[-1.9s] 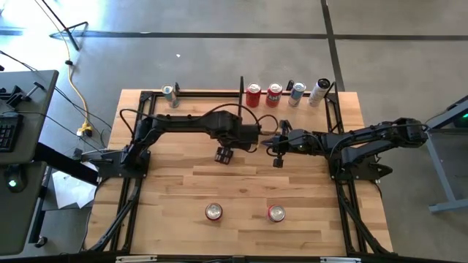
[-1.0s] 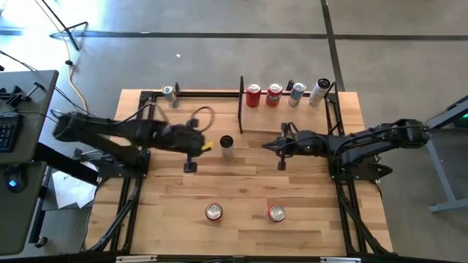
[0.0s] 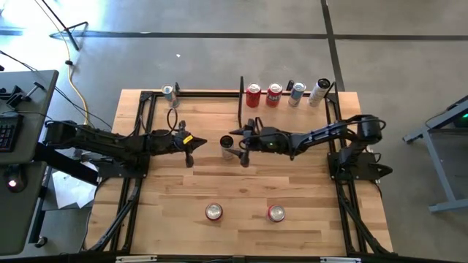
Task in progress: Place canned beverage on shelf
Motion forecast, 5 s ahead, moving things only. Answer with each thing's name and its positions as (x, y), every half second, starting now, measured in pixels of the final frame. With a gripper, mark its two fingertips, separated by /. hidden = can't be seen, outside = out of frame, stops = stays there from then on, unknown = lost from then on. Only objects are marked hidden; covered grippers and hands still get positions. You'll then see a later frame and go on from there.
white can with black top: (227, 147) (227, 147) (229, 147) (241, 146) (281, 128) (307, 116) (306, 114) stops
robot's right gripper: (226, 148)/(229, 133) (223, 147)/(226, 132) (224, 147)/(225, 136) (236, 151)/(235, 139) (284, 130)/(285, 117) (312, 113)/(317, 100) (310, 105)/(318, 97) (305, 99)/(313, 93) (303, 104)/(311, 98) (303, 104)/(313, 97) (306, 101)/(316, 94)

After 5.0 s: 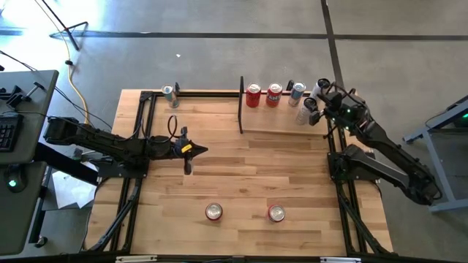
robot's right gripper: (306, 101)/(316, 94) (310, 95)/(317, 91) (296, 92)/(297, 92) (292, 88)/(292, 88) (292, 97)/(292, 97) (298, 102)/(298, 102) (300, 106)/(300, 106) (306, 109)/(306, 109) (311, 108)/(311, 108) stops

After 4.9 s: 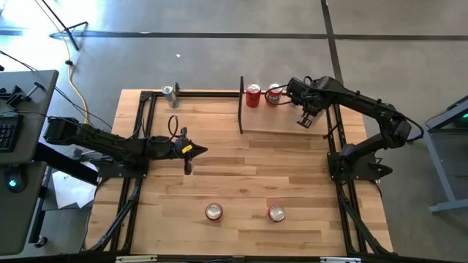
robot's left gripper: (208, 150)/(208, 150) (208, 150)/(208, 150) (207, 150)/(207, 150) (207, 150)/(207, 150) (207, 150)/(207, 150) (207, 150)/(207, 150) (207, 151)/(207, 151) (207, 150)/(207, 150) (207, 150)/(207, 150) (207, 149)/(207, 149) (207, 132)/(207, 132)
robot's right gripper: (311, 109)/(311, 109) (311, 109)/(311, 109) (310, 108)/(310, 108) (308, 110)/(308, 110) (306, 113)/(306, 113) (307, 111)/(307, 111) (304, 112)/(304, 112) (312, 119)/(312, 119) (319, 116)/(319, 116) (319, 118)/(319, 118) (307, 120)/(307, 120)

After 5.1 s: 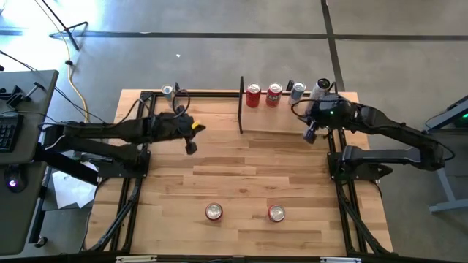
robot's left gripper: (206, 127)/(206, 127) (197, 116)/(197, 116) (183, 110)/(183, 110) (172, 102)/(176, 107) (164, 87)/(175, 94) (161, 86)/(173, 92) (162, 87)/(172, 93) (166, 94)/(174, 99) (184, 108)/(191, 115) (214, 136)/(219, 145) (229, 143)/(232, 153)
robot's right gripper: (299, 118)/(299, 118) (270, 131)/(270, 131) (273, 148)/(273, 148) (273, 152)/(273, 152) stops

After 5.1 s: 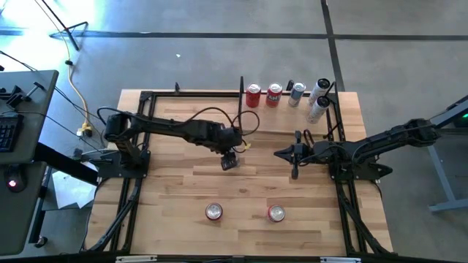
slim silver and blue can: hidden hidden (234, 155) (231, 156) (232, 156) (234, 156) (236, 157) (252, 152) (271, 138) (287, 121) (292, 116)
robot's left gripper: (230, 144)/(234, 154) (230, 143)/(235, 158) (229, 140)/(232, 153) (219, 151)/(219, 152) (216, 148)/(216, 148) (225, 151)/(225, 151) (228, 153)/(228, 153) (228, 157)/(228, 157) stops
robot's right gripper: (274, 154)/(274, 154) (274, 154)/(274, 154) (274, 150)/(274, 150) (266, 156)/(266, 155) (239, 163)/(244, 149) (227, 158)/(234, 144) (227, 156)/(232, 144) (239, 159)/(241, 148) (273, 131)/(275, 119) (283, 117)/(287, 107) (283, 114)/(288, 104)

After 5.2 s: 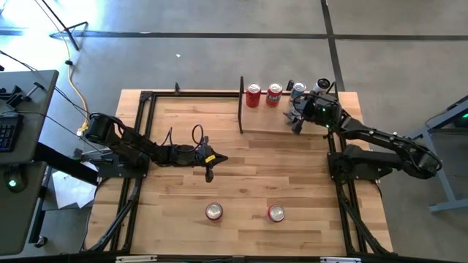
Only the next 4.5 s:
robot's right gripper: (283, 112)/(289, 101) (285, 106)/(292, 95) (285, 105)/(292, 96) (289, 119)/(290, 118) (297, 112)/(297, 112) (297, 110)/(297, 110) (286, 138)/(286, 138) (285, 185)/(285, 184) (280, 214)/(277, 198) (279, 218)/(276, 201)

